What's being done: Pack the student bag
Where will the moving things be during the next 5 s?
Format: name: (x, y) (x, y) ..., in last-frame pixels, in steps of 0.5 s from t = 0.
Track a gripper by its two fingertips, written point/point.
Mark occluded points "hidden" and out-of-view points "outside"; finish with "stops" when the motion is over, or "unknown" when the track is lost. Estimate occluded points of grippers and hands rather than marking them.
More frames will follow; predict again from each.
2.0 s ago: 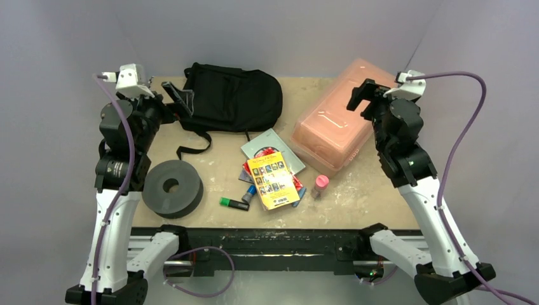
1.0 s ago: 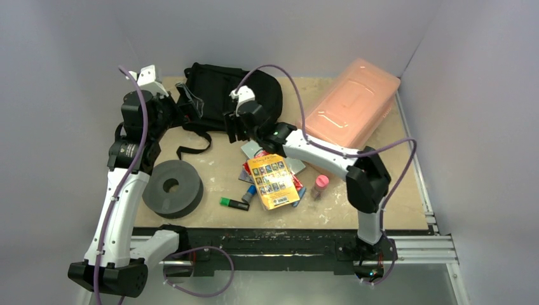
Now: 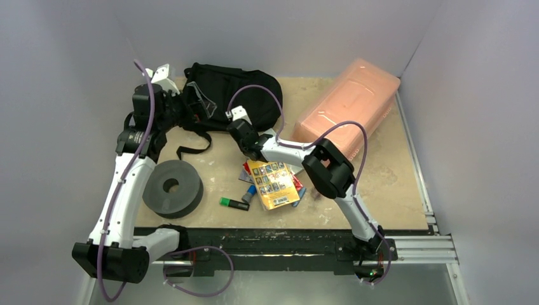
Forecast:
black backpack: (229, 99) (229, 99) (229, 100) (229, 100) (229, 100) (228, 100) (224, 103) (220, 107) (220, 109) (223, 109) (224, 110)
robot's left gripper: (193, 111)/(215, 105) (195, 113)/(216, 105) (208, 120)/(222, 106) (224, 134)/(231, 115) (227, 133)/(232, 118) (226, 126)/(226, 126) (218, 126)/(218, 125) (205, 126)/(217, 112) (233, 119)/(247, 115) (234, 128)/(248, 121) (233, 130)/(246, 125)
robot's right gripper: (244, 139)/(252, 135) (247, 132)/(250, 130) (246, 128)/(246, 128) (242, 126)/(242, 126) (242, 127)/(242, 127) (245, 126)/(245, 126) (261, 118)/(261, 118) (259, 115)/(259, 115) (253, 118)/(253, 118) stops

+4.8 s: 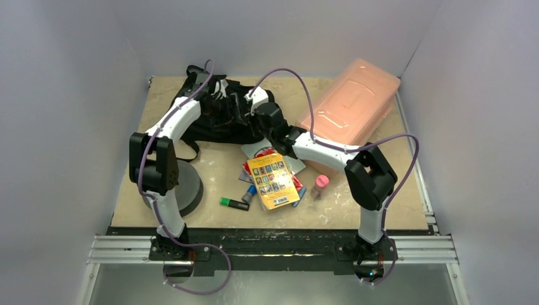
black backpack: (224, 110) (224, 110) (223, 111) (219, 109) (216, 108) (216, 112) (214, 114) (212, 115) (221, 117) (220, 121) (217, 124)
robot's left gripper: (232, 130)/(247, 124) (232, 129)/(232, 129) (216, 117)/(221, 115) (230, 110)/(242, 105) (226, 135)/(233, 121) (233, 134)/(237, 117) (233, 126)/(234, 126) (213, 125)/(213, 125) (204, 135)/(213, 128) (230, 134)/(249, 130) (234, 136)/(249, 134)
robot's right gripper: (251, 120)/(251, 120) (253, 118)/(253, 118) (272, 109)/(272, 109) (254, 101)/(254, 101) (249, 96)/(249, 96) (244, 109)/(244, 109) (245, 120)/(245, 120) (256, 115)/(256, 115) (264, 108)/(264, 108) (258, 116)/(258, 116) (255, 117)/(255, 117)

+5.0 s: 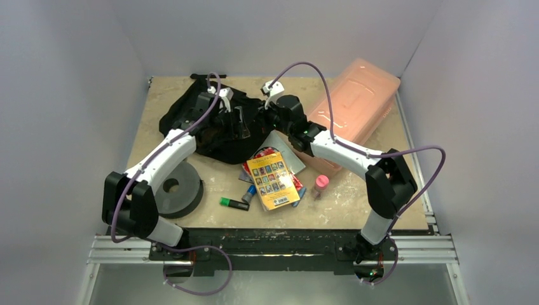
black backpack: (217, 124) (216, 124) (208, 122) (205, 122) (204, 117) (218, 120) stops
robot's left gripper: (234, 136)/(249, 134) (239, 131)/(239, 131) (215, 125)/(215, 125) (206, 127)/(206, 127) (206, 127)/(206, 127) (206, 123)/(228, 124) (233, 124)/(254, 124) (231, 138)/(253, 136) (238, 145)/(252, 144) (246, 144)/(246, 144) (239, 131)/(239, 131)
robot's right gripper: (255, 117)/(255, 117) (256, 118)/(256, 118) (257, 103)/(257, 103) (255, 95)/(255, 95) (250, 85)/(250, 85) (259, 89)/(259, 89) (257, 90)/(257, 90) (247, 82)/(258, 80) (266, 108)/(286, 106) (272, 175)/(287, 179) (266, 169)/(282, 175)

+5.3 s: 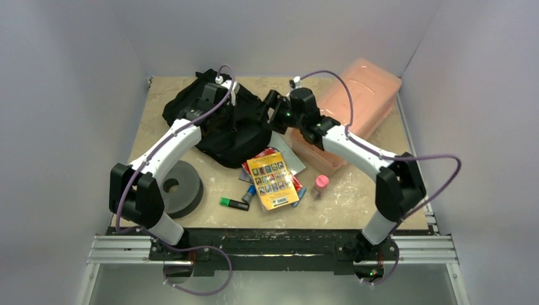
robot's left gripper: (236, 126)/(236, 126) (239, 127)/(239, 127) (217, 120)/(239, 123) (221, 129)/(234, 134) (214, 117)/(214, 117) (214, 119)/(214, 119) (218, 123)/(218, 123) stops
robot's right gripper: (248, 116)/(262, 125) (238, 102)/(247, 109) (231, 108)/(231, 108) (229, 107)/(229, 107) (232, 96)/(249, 109) (266, 177)/(284, 182) (278, 195)/(292, 208) (286, 194)/(296, 207) (287, 192)/(294, 202) (289, 193)/(290, 194) (293, 192)/(293, 193)

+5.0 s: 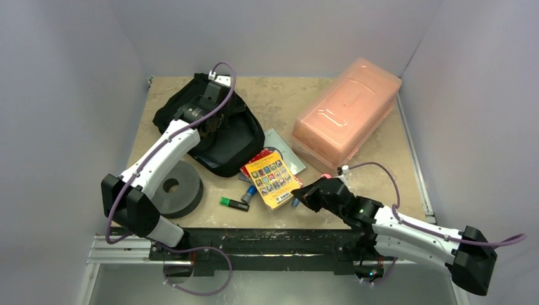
yellow book: (274, 179) (268, 175) (245, 157) (230, 136) (215, 115) (209, 115) stops
robot's left gripper: (219, 123)/(219, 123) (218, 122)/(218, 122) (212, 119)/(212, 119) (205, 117)/(205, 117) (212, 106)/(212, 106) (219, 108)/(219, 108) (220, 108)/(220, 108) (218, 107)/(218, 107) stops
robot's right gripper: (293, 193)/(293, 193) (288, 185)/(288, 185) (267, 168)/(267, 168) (241, 135)/(242, 135) (231, 112)/(231, 112) (220, 120)/(220, 120) (210, 118)/(210, 118) (211, 110)/(222, 115) (234, 119)/(252, 122) (253, 184)/(275, 177) (272, 214)/(284, 194)

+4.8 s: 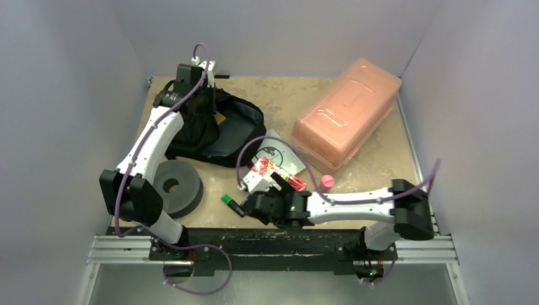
red colourful book: (274, 184) (274, 183) (274, 181) (272, 177) (265, 156) (246, 137) (230, 120) (219, 124) (216, 133) stops
blue and grey glue stick: (249, 201) (249, 201) (250, 201) hidden (273, 212) (281, 214) (300, 215) (317, 212) (333, 205) (343, 198) hidden
robot's right gripper: (263, 207)/(281, 188) (278, 206)/(285, 190) (283, 201)/(286, 195) (284, 196)/(286, 193) (281, 169)/(284, 166) (262, 146)/(262, 142) (242, 126)/(242, 123) (229, 138)/(232, 122) (235, 149)/(251, 130) (228, 151)/(246, 138) (225, 142)/(238, 146)

